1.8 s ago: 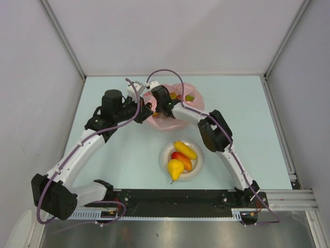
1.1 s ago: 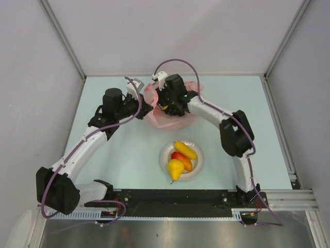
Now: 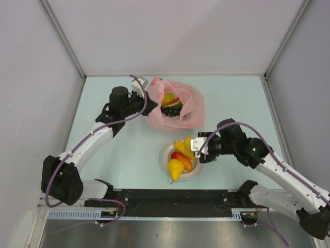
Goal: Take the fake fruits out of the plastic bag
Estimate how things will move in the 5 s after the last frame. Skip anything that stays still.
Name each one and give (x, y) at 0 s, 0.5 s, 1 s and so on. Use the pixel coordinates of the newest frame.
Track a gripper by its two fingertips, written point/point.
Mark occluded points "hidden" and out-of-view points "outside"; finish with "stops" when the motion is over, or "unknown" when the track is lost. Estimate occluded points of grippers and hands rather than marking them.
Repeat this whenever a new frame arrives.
robot's left gripper: (157, 104)/(157, 104) (150, 105)/(150, 105) (150, 105)/(150, 105) (146, 106)/(154, 110) (116, 74)/(134, 75) (119, 51)/(121, 42) (123, 51)/(121, 39) (122, 55)/(123, 45) (135, 103)/(144, 103) (144, 91)/(158, 96) (156, 99)/(162, 102)
robot's right gripper: (198, 154)/(197, 140) (196, 154)/(196, 142) (192, 150)/(194, 138) (190, 143)/(196, 125) (186, 117)/(199, 101) (186, 112)/(200, 99) (183, 110)/(197, 96) (180, 103)/(195, 89) (179, 108)/(194, 97) (180, 111)/(195, 105) (179, 114)/(191, 111)

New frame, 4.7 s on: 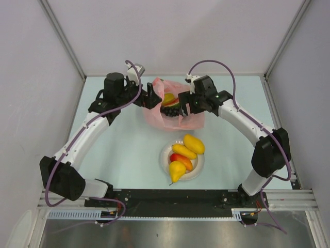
pink plastic bag: (174, 104) (175, 105) (176, 107) (181, 108) (184, 109) (182, 109) (180, 110) stops
robot's left gripper: (148, 93)/(161, 99) (159, 102)/(159, 102) (158, 112)/(158, 112) (158, 113)/(158, 113) (163, 115)/(168, 121) (166, 115)/(166, 115) (159, 120)/(159, 120) (159, 121)/(159, 121) (160, 119)/(160, 119) (160, 117)/(160, 117) (162, 114)/(162, 114)
robot's right gripper: (181, 113)/(195, 109) (178, 116)/(187, 114) (196, 98)/(196, 98) (211, 102)/(211, 102) (212, 101)/(212, 101) (212, 98)/(216, 98) (172, 104)/(174, 98) (186, 105)/(187, 101) (179, 108)/(178, 101) (177, 101)/(177, 101) (180, 104)/(180, 104)

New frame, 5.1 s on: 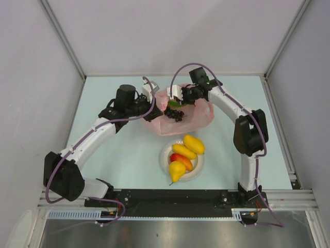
watermelon slice: (177, 102) (175, 118) (181, 139) (199, 161) (196, 157) (195, 156) (194, 157) (194, 160) (193, 162) stops
yellow pear: (177, 171) (177, 171) (177, 171) (177, 171) (177, 171) (177, 171) (176, 170) (171, 168) stops
robot's left gripper: (163, 113)/(163, 113) (166, 104)/(166, 104) (169, 100)/(169, 100) (165, 103)/(165, 103) (162, 110)/(162, 110) (162, 110)/(162, 110) (162, 110)/(162, 110) (162, 111)/(162, 111) (161, 111)/(161, 111) (162, 111)/(162, 111) (158, 111)/(158, 111)
robot's right gripper: (179, 102)/(179, 102) (177, 118)/(177, 118) (192, 146)/(192, 146) (205, 167)/(205, 167) (200, 164)/(200, 164) (198, 164)/(198, 164) (198, 165)/(198, 165) (198, 167)/(198, 167) (199, 172)/(197, 166) (206, 172)/(203, 163) (192, 124)/(197, 111)

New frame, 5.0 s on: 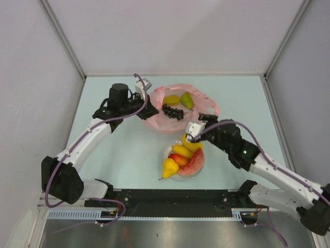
green pear: (187, 101) (187, 101) (187, 102) (187, 102) (187, 102) (187, 102) (187, 100) (189, 102) (191, 102) (185, 123) (183, 142)
robot's left gripper: (159, 111)/(159, 111) (156, 109)/(156, 109) (157, 109)/(157, 109) (159, 111)/(159, 111) (162, 97)/(162, 97) (165, 101)/(165, 101) (165, 103)/(165, 103) (166, 104)/(166, 104) (168, 103)/(168, 103) (170, 99)/(170, 99) (169, 99)/(169, 99)
robot's right gripper: (193, 127)/(199, 114) (173, 106)/(177, 101) (177, 98)/(180, 94) (182, 102)/(189, 96) (174, 106)/(178, 101) (181, 98)/(189, 91) (184, 98)/(191, 90) (189, 101)/(196, 95) (190, 102)/(197, 93) (185, 132)/(185, 119) (185, 147)/(181, 135)

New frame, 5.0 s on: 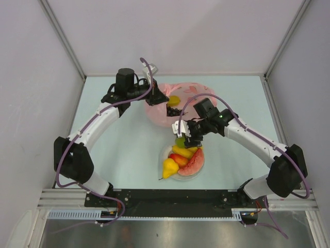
green pear: (183, 142) (181, 151) (181, 155) stops
yellow starfruit: (173, 101) (173, 101) (173, 101) (173, 101) (171, 100) (171, 101) (172, 102) (176, 102) (180, 105) (179, 112) (180, 115)
robot's left gripper: (169, 99)/(169, 99) (169, 99)/(169, 99) (170, 93)/(170, 93) (170, 94)/(170, 94) (165, 103)/(165, 103) (157, 113)/(157, 113) (158, 112)/(158, 112) (162, 102)/(162, 102) (156, 85)/(161, 99) (174, 107)/(174, 122) (177, 111)/(177, 122)
robot's right gripper: (185, 146)/(182, 134) (184, 155)/(178, 143) (188, 160)/(177, 145) (192, 152)/(182, 135) (178, 103)/(184, 93) (167, 104)/(175, 92) (168, 101)/(171, 96) (173, 91)/(177, 84) (181, 108)/(184, 99) (181, 115)/(182, 106) (180, 122)/(181, 112)

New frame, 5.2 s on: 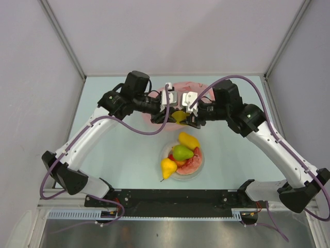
green pear: (183, 153) (182, 153) (180, 158) (179, 162) stops
yellow starfruit: (180, 117) (184, 136) (215, 132) (249, 121) (257, 118) (260, 116) (255, 116) (223, 119) (186, 132) (168, 146) (165, 149)
yellow pear: (168, 167) (168, 167) (159, 171) (147, 174) (142, 174) (141, 174) (140, 174) stops
robot's left gripper: (177, 114)/(177, 121) (172, 125)/(173, 129) (160, 146)/(160, 147) (159, 135)/(161, 142) (155, 131)/(159, 140) (161, 122)/(165, 131) (160, 119)/(165, 128) (152, 119)/(157, 129) (142, 116)/(151, 124) (133, 120)/(143, 126) (131, 120)/(141, 127)
robot's right gripper: (180, 122)/(180, 111) (188, 120)/(194, 98) (200, 111)/(211, 92) (221, 124)/(233, 116) (236, 126)/(247, 113) (253, 119)/(259, 104) (256, 121)/(258, 112) (232, 112)/(235, 105) (184, 145)/(181, 136) (164, 147)/(161, 139) (166, 150)/(161, 144)

